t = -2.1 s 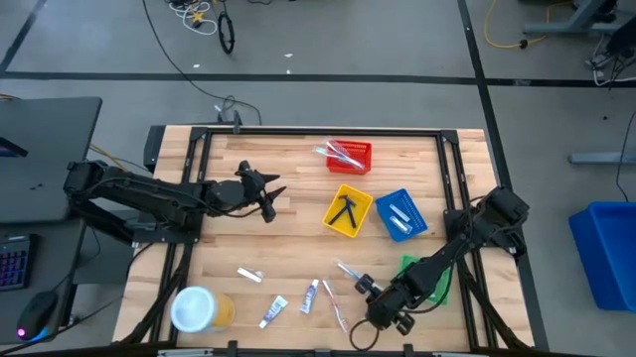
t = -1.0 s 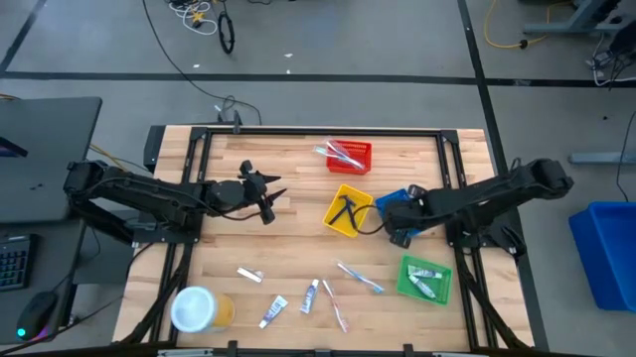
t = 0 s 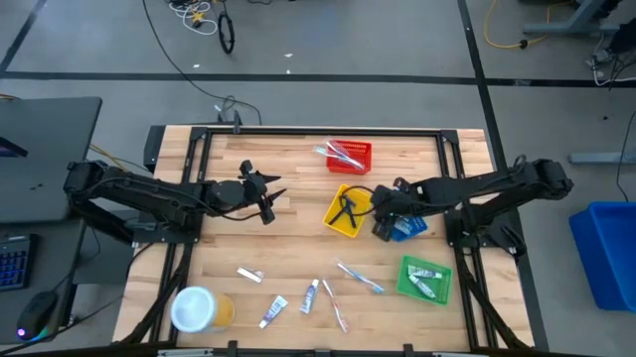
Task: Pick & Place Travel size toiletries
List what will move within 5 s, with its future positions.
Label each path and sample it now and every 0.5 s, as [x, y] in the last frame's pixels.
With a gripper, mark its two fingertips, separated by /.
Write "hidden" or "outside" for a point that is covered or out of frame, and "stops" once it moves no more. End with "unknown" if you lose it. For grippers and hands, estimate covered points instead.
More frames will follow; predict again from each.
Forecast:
wrapped blue toothbrush: [360, 277] [360, 277] [360, 277] [360, 277] [360, 277] [359, 276] [352, 266] [346, 237] [346, 196] [346, 155] [344, 156]
robot's left gripper: [281, 178]/[286, 188] [282, 180]/[287, 190] [289, 203]/[290, 214] [289, 208]/[290, 218] [289, 202]/[290, 213] [288, 203]/[289, 214] [288, 203]/[289, 214] [289, 203]/[289, 214] [290, 201]/[291, 212] [289, 199]/[291, 210] [290, 207]/[291, 218]
robot's right gripper: [374, 216]/[378, 207] [359, 240]/[363, 230] [353, 258]/[357, 248] [353, 266]/[356, 255] [355, 276]/[357, 262] [354, 280]/[355, 269] [343, 280]/[343, 278] [334, 208]/[334, 207] [339, 158]/[339, 157] [342, 153]/[343, 152] [343, 154]/[346, 147]

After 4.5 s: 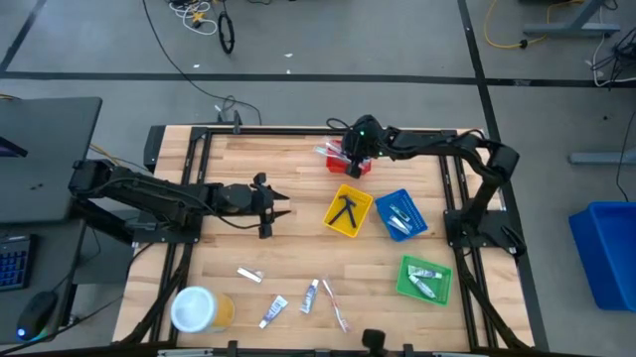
wrapped silver nail clipper: [250, 274] [250, 274] [250, 274] [250, 274] [250, 274] [249, 274] hidden [295, 238] [306, 227] stops
robot's left gripper: [289, 199]/[291, 210] [290, 207]/[291, 218] [284, 233]/[283, 244] [277, 243]/[275, 254] [255, 265]/[251, 275] [252, 267]/[249, 276] [257, 263]/[256, 265] [294, 236]/[293, 239] [305, 226]/[304, 229] stops
robot's right gripper: [342, 153]/[343, 152] [343, 154]/[346, 147] [338, 159]/[343, 147] [335, 208]/[336, 196] [327, 219]/[328, 205] [326, 218]/[328, 205] [324, 218]/[325, 205] [316, 235]/[316, 220] [307, 230]/[309, 214] [307, 227]/[307, 219] [307, 227]/[307, 224]

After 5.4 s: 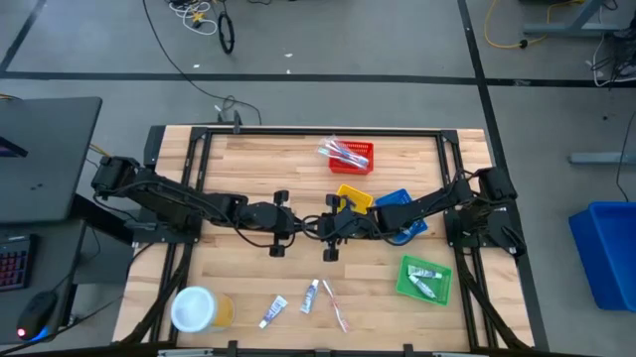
wrapped silver nail clipper: [307, 226] [307, 226] [338, 215] [383, 208] [394, 208] [396, 211] hidden [399, 213] stops
robot's left gripper: [305, 223]/[304, 228] [304, 221]/[304, 228] [303, 215]/[304, 225] [304, 214]/[304, 225] [304, 214]/[305, 225] [304, 214]/[305, 225] [296, 218]/[298, 228] [278, 203]/[281, 213] [270, 196]/[273, 206] stops
robot's right gripper: [307, 229]/[307, 226] [309, 227]/[309, 224] [334, 223]/[335, 220] [394, 199]/[396, 196] [401, 212]/[405, 209] [386, 212]/[395, 205] [327, 245]/[326, 231] [313, 274]/[308, 259] [313, 294]/[305, 280] [316, 297]/[310, 287] [314, 295]/[311, 289]

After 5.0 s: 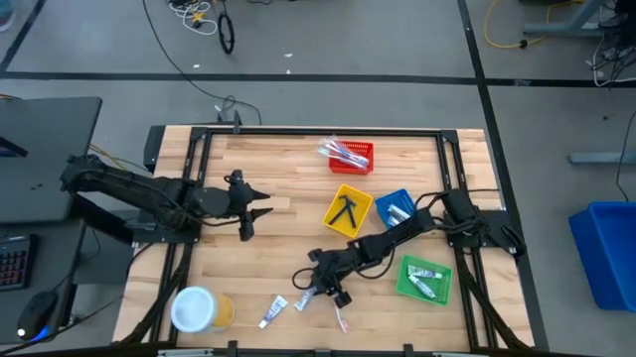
small toothpaste tube: [308, 296] [331, 266] [381, 253] [414, 269] [419, 279] stops
wrapped pink toothbrush: [335, 305] [335, 305] [335, 305] [335, 305] [335, 305] [335, 305] [335, 305] [335, 305] [335, 305] [335, 306] [336, 291]
robot's left gripper: [270, 197]/[273, 208] [270, 197]/[273, 208] [270, 197]/[272, 207] [269, 195]/[272, 206] [269, 195]/[272, 206] [272, 201]/[274, 212] [293, 230]/[292, 241] [308, 253]/[305, 264] [331, 272]/[326, 281] [332, 287]/[327, 295] [324, 286]/[324, 287]
robot's right gripper: [314, 295]/[311, 289] [338, 266]/[337, 259] [392, 246]/[394, 239] [428, 270]/[432, 264] [430, 279]/[434, 271] [412, 287]/[419, 277] [372, 299]/[373, 288] [365, 295]/[366, 283] [364, 292]/[364, 280] [363, 291]/[364, 280] [361, 286]/[361, 274]

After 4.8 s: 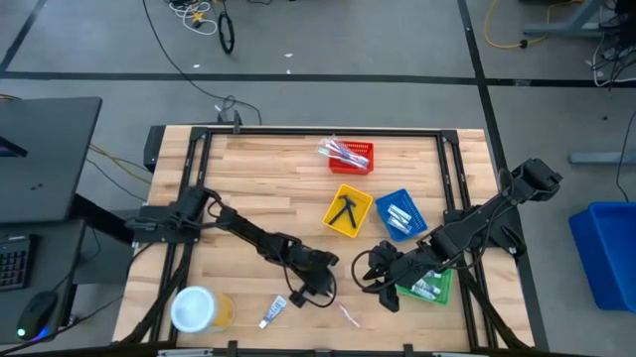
wrapped pink toothbrush: [340, 305] [329, 270] [330, 257] [330, 252] [330, 250] [330, 249] [329, 236] [336, 189] [345, 151] stops
robot's left gripper: [329, 290]/[327, 292] [315, 261]/[315, 262] [316, 247]/[316, 248] [314, 244]/[314, 245] [313, 241]/[313, 244] [315, 237]/[315, 243] [300, 227]/[301, 236] [270, 187]/[272, 194] [264, 171]/[266, 178] [264, 169]/[266, 176] [265, 174]/[268, 181]
robot's right gripper: [363, 291]/[364, 280] [349, 262]/[351, 249] [325, 260]/[327, 244] [327, 248]/[328, 241] [328, 245]/[328, 244] [328, 245]/[328, 244] [329, 244]/[329, 243] [340, 187]/[340, 186] [345, 150]/[345, 149] [347, 155]/[348, 152] [344, 153]/[349, 144]

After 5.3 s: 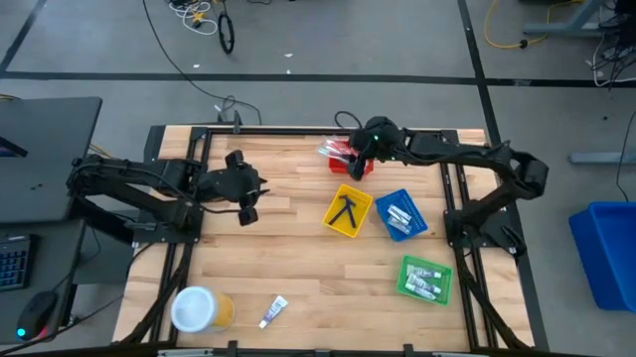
small toothpaste tube: [273, 311] [273, 311] [273, 311] [273, 311] hidden hidden hidden [286, 286] hidden hidden hidden
robot's left gripper: [267, 181]/[269, 188] [273, 206]/[274, 213] [292, 251]/[290, 258] [296, 296]/[293, 306] [277, 302]/[279, 313] [270, 307]/[273, 318] [278, 284]/[281, 294] [289, 270]/[293, 281] [286, 275]/[290, 286] stops
robot's right gripper: [341, 156]/[346, 146] [332, 206]/[334, 195] [333, 240]/[332, 227] [335, 259]/[334, 247] [337, 286]/[334, 274] stops

